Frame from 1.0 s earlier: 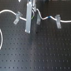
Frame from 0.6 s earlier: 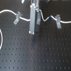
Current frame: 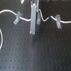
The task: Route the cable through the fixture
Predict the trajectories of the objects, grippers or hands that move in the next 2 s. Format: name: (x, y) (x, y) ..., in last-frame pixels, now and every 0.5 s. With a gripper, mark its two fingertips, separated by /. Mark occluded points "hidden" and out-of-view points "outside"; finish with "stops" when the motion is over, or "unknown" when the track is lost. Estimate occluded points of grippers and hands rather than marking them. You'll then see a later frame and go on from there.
white cable with tape marks: (35, 15) (34, 14) (33, 14) (32, 14) (32, 14)
robot gripper: (37, 12)/(36, 11) (35, 11)/(33, 11) (33, 10)/(32, 10) (33, 10)/(31, 10) (32, 11)/(31, 11)

